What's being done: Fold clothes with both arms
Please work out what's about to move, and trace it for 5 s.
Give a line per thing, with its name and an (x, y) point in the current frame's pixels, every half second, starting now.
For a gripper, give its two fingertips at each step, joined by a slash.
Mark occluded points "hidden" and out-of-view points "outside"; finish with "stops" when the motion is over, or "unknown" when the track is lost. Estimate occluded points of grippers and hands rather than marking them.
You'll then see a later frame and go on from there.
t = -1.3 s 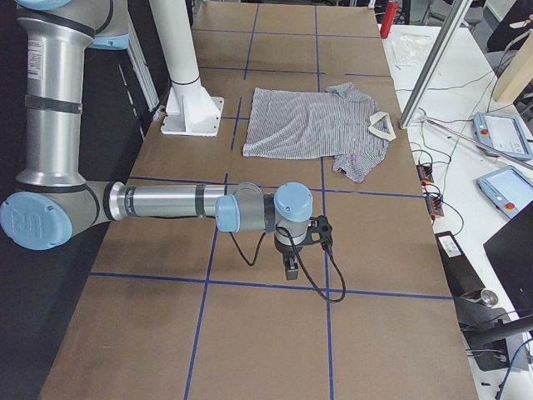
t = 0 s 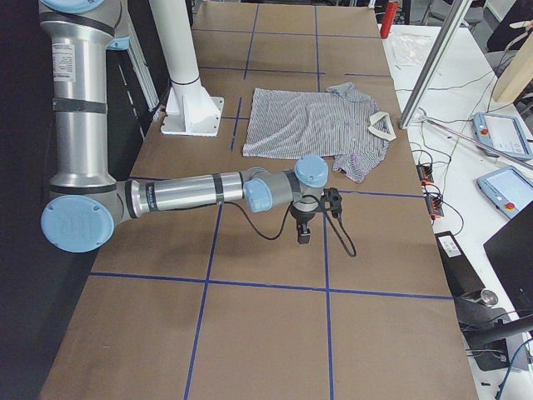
robot's left gripper: outside outside outside outside outside outside outside outside outside outside (305, 4)/(300, 8)
robot's right gripper: (296, 217)/(300, 242) (334, 177)/(334, 198) (355, 164)/(354, 182) (359, 167)/(358, 182) (360, 172)/(360, 184) (360, 175)/(360, 184) (358, 168)/(358, 168) (351, 143)/(351, 143) (353, 132)/(353, 132) (358, 135)/(358, 135) (360, 120)/(357, 131)

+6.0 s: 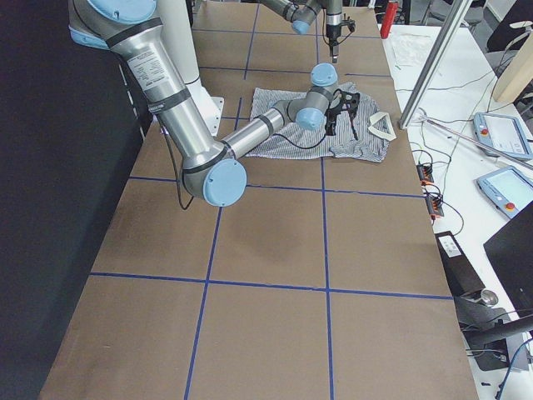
robot's left gripper: (330, 59)/(332, 65) (337, 75)/(339, 82) (341, 83)/(343, 88) (346, 84)/(347, 88) (347, 83)/(349, 87) (349, 84)/(350, 88) (350, 86)/(350, 87) (351, 81)/(351, 81) (349, 86)/(349, 86) (353, 96)/(353, 97) (352, 103)/(352, 103)

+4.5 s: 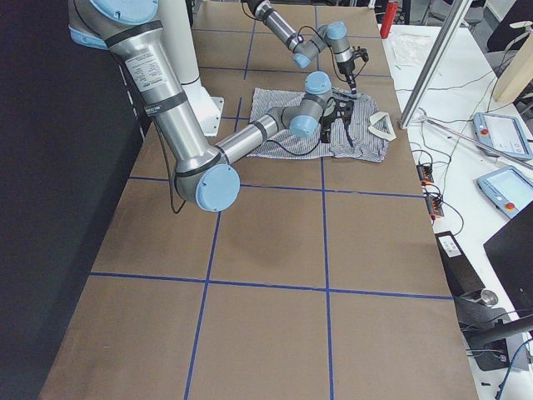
robot's left gripper: (353, 96)/(353, 96) (352, 103)/(352, 103) (348, 102)/(349, 105) (328, 90)/(328, 94) (320, 86)/(320, 90) (319, 87)/(319, 91) (319, 87)/(319, 91) (319, 87)/(319, 91) (319, 87)/(319, 91) (318, 87)/(319, 91) (312, 83)/(313, 86)
robot's right gripper: (332, 123)/(328, 142) (332, 121)/(329, 140) (328, 119)/(323, 137) (291, 117)/(284, 134) (262, 134)/(252, 147) (251, 146)/(241, 157) (249, 149)/(240, 159) (248, 149)/(240, 158) (247, 151)/(241, 158) (245, 154)/(244, 154) (245, 151)/(245, 152)

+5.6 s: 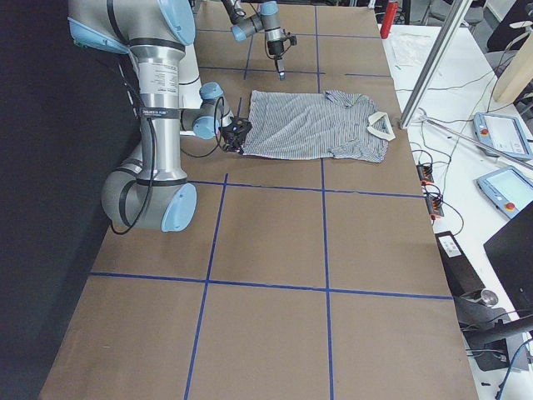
striped polo shirt: (317, 126) (317, 126) (317, 126) (317, 126) (317, 126) (311, 126) (305, 126) (305, 126) (309, 127) (314, 127) (320, 128)
robot's left gripper: (274, 82)/(276, 84) (256, 88)/(257, 92) (253, 90)/(254, 94) (252, 92)/(253, 95) (253, 94)/(253, 94) (253, 89)/(253, 89) (249, 81)/(250, 81) (243, 76)/(243, 76) (244, 70)/(244, 70) (276, 73)/(276, 73) (314, 76)/(314, 76)
robot's right gripper: (242, 154)/(242, 154) (241, 153)/(241, 154) (241, 153)/(241, 153) (241, 153)/(241, 153) (241, 153)/(241, 153) (237, 153)/(237, 153) (227, 153)/(227, 153) (224, 149)/(224, 150) (233, 139)/(232, 139) (268, 130)/(268, 130) (309, 139)/(309, 139)

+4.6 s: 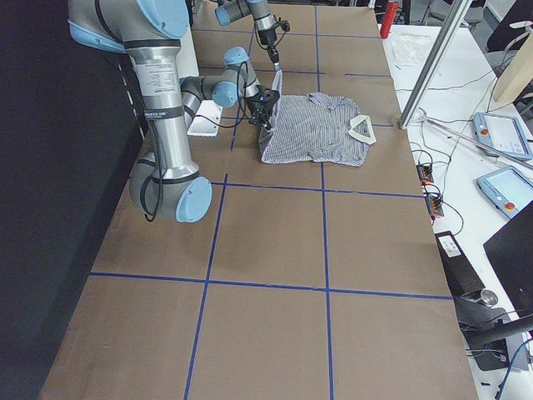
striped polo shirt: (315, 127) (321, 128) (327, 128) (330, 129) stops
robot's left gripper: (284, 74)/(284, 74) (318, 76)/(318, 76) (332, 82)/(332, 82) (337, 86)/(337, 86) (341, 84)/(342, 84) (343, 87)/(343, 87) (343, 88)/(343, 88) (341, 86)/(344, 90) (341, 86)/(344, 90) (341, 85)/(344, 89) (337, 84)/(339, 88)
robot's right gripper: (277, 131)/(277, 131) (316, 141)/(316, 142) (338, 150)/(338, 150) (347, 155)/(347, 155) (352, 158)/(352, 158) (354, 158)/(354, 158) (355, 159)/(355, 159) (356, 160)/(356, 160) (356, 161)/(355, 162) (354, 148)/(347, 157) (327, 144)/(319, 156)

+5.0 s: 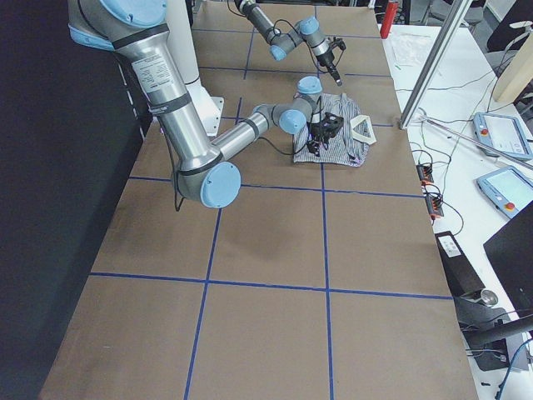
striped polo shirt: (332, 130) (332, 130) (332, 130) (332, 130) (332, 130) (325, 132) (292, 138) (256, 144) stops
robot's left gripper: (337, 84)/(339, 88) (335, 84)/(337, 88) (334, 85)/(337, 89) (334, 85)/(336, 89) (333, 85)/(336, 89) (332, 86)/(334, 91) (331, 87)/(333, 91) (322, 89)/(325, 92) (305, 90)/(308, 92) (277, 97)/(280, 99) (268, 101)/(271, 104)
robot's right gripper: (326, 145)/(318, 156) (301, 149)/(292, 160) (297, 152)/(289, 162) (297, 156)/(291, 163) (295, 159)/(295, 159) (285, 153)/(285, 153) (240, 145)/(240, 145) (198, 139)/(196, 140) (199, 131)/(185, 138) (231, 120)/(213, 129) (247, 115)/(230, 126)

